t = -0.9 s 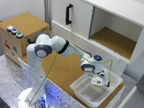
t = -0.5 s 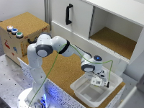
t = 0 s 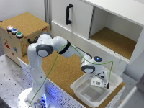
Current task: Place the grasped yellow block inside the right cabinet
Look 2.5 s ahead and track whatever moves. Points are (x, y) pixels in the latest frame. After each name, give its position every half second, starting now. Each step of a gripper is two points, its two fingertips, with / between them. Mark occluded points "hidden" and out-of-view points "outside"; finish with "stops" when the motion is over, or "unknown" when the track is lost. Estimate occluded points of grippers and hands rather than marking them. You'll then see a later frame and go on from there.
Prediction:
yellow block: (97, 84) hidden (101, 70) (100, 62) (99, 51) (98, 44)
gripper: (99, 84)/(95, 83) (101, 81)/(98, 80) (103, 74)/(100, 72) (102, 62)/(99, 60) (101, 51)/(99, 49) (101, 44)/(98, 42)

